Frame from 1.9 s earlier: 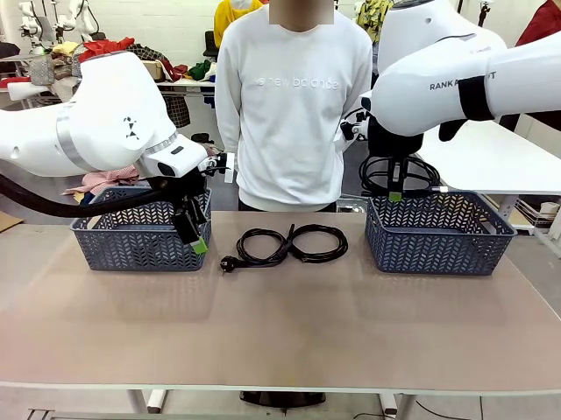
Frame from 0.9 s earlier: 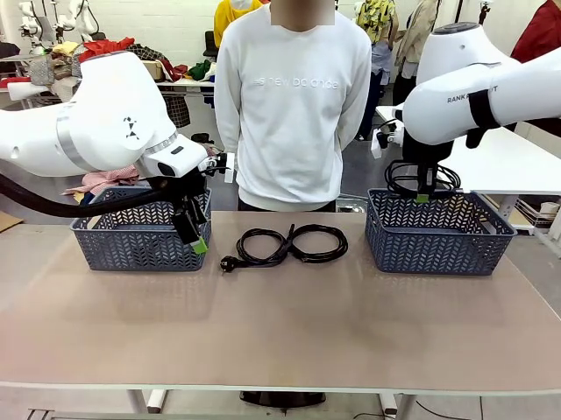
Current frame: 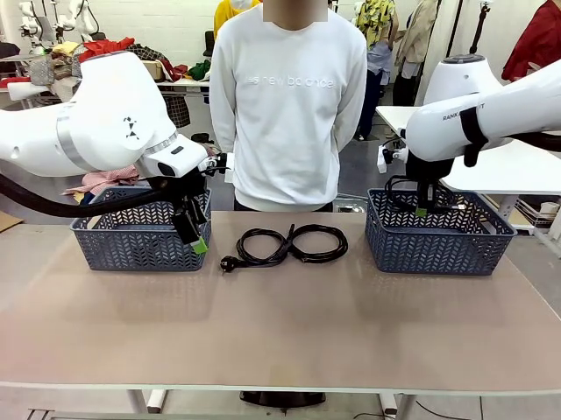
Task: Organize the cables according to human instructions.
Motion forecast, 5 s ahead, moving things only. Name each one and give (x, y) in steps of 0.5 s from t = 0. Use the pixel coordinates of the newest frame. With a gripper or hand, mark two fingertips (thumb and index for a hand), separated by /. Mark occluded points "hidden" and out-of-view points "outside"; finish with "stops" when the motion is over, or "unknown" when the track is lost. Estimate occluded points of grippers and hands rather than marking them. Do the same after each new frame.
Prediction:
black coiled cable with silver connector: (423, 196) (419, 232) (418, 240) stops
human hand on the left: outside outside outside outside outside outside outside outside outside (238, 209)/(232, 218) (210, 171)/(201, 183)
robot's right gripper: (420, 212)/(420, 215) (418, 213)/(418, 221) (419, 204)/(420, 223) (419, 203)/(420, 225) (421, 204)/(421, 226) (418, 203)/(418, 225) (403, 204)/(395, 226) (375, 217)/(364, 242) (366, 229)/(356, 255) stops

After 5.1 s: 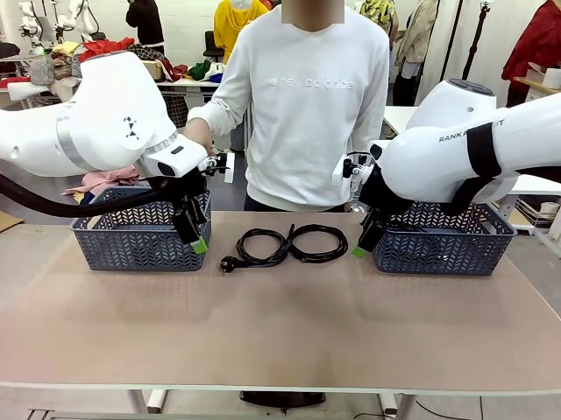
human hand on the left: (203, 161)/(193, 174) (175, 183)/(166, 198) (176, 187)/(169, 206) (176, 182)/(167, 198) (177, 181)/(168, 194) (179, 180)/(171, 194) (180, 179)/(173, 193) (180, 180)/(173, 194) (179, 182)/(172, 197) (179, 184)/(171, 201) (179, 185)/(170, 202)
robot's left gripper: (202, 250)/(204, 223) (202, 250)/(204, 223) (202, 250)/(204, 223) (208, 249)/(209, 222) (244, 245)/(243, 220) (265, 248)/(262, 222) (269, 252)/(265, 226) (269, 252)/(265, 226) (269, 257)/(266, 231) (274, 266)/(271, 242) (272, 272)/(269, 248)

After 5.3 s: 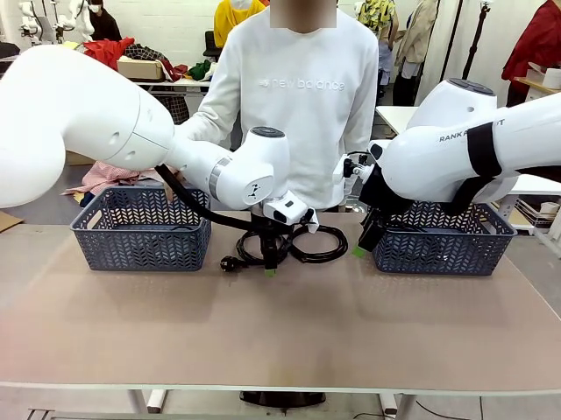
black power cord with plug: (258, 249) (258, 249) (258, 249) (259, 249) (260, 237) (246, 202) (217, 178) (183, 186) (163, 199) (161, 202) (166, 225)
human hand on the left: (179, 186)/(170, 203) (180, 186)/(172, 203) (180, 186)/(172, 203) (179, 183)/(170, 200) (182, 160)/(173, 176) outside outside outside outside outside outside
robot's left gripper: (270, 274)/(267, 250) (268, 276)/(265, 257) (268, 271)/(267, 264) (268, 269)/(267, 265) (268, 252)/(268, 248) (260, 211)/(260, 207) (224, 190)/(224, 186) (185, 199)/(185, 195) (170, 208)/(169, 204) (169, 212)/(168, 205) (167, 215)/(166, 197)

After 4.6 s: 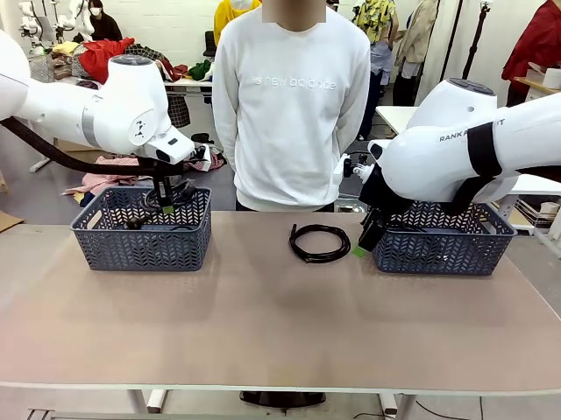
black power cord with plug: (161, 203) (167, 230) (168, 235) stops
human hand on the left: outside outside outside outside outside outside outside outside outside (224, 192)/(218, 201) (176, 150)/(164, 163)
robot's left gripper: (168, 213)/(168, 204) (167, 216)/(166, 195) (167, 217)/(165, 195) (169, 217)/(167, 195) (170, 217)/(167, 195) (184, 213)/(180, 191) (200, 224)/(194, 201) (206, 238)/(200, 212) stops

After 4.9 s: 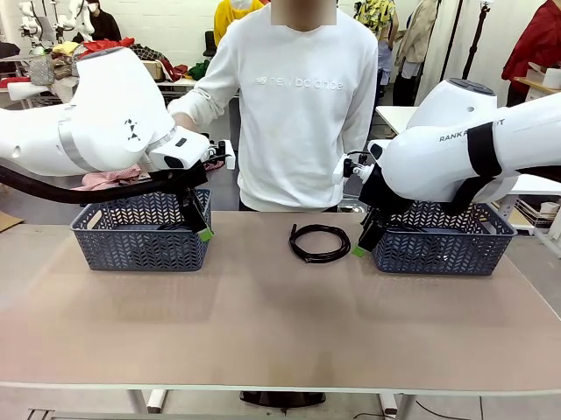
human hand on the left: (177, 144)/(165, 156) (171, 176)/(161, 193) (169, 189)/(161, 208) (168, 189)/(160, 208) (166, 189)/(157, 208) (162, 186)/(154, 206) stops
robot's left gripper: (207, 237)/(201, 211) (207, 237)/(201, 211) (207, 237)/(201, 211) (207, 237)/(201, 211) (209, 236)/(201, 211) (228, 230)/(212, 208) (262, 227)/(240, 208) (267, 226)/(245, 209) (269, 227)/(246, 210) (282, 236)/(254, 226) (305, 241)/(275, 235)

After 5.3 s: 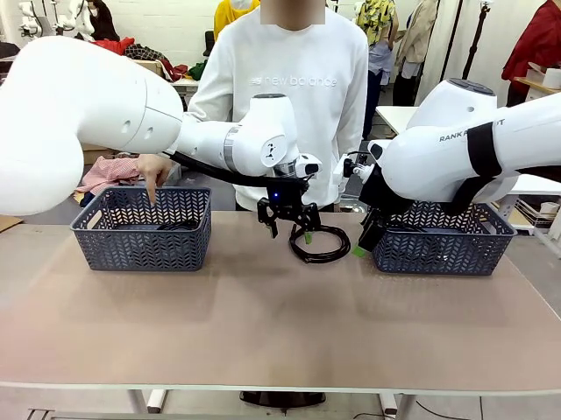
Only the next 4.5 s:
robot's left gripper: (308, 242)/(278, 236) (309, 242)/(278, 236) (310, 242)/(278, 241) (311, 242)/(278, 242) (309, 242)/(277, 243) (307, 243)/(276, 245) (307, 245)/(276, 247) (304, 247)/(282, 249) (299, 248)/(291, 248) (295, 248)/(293, 248)

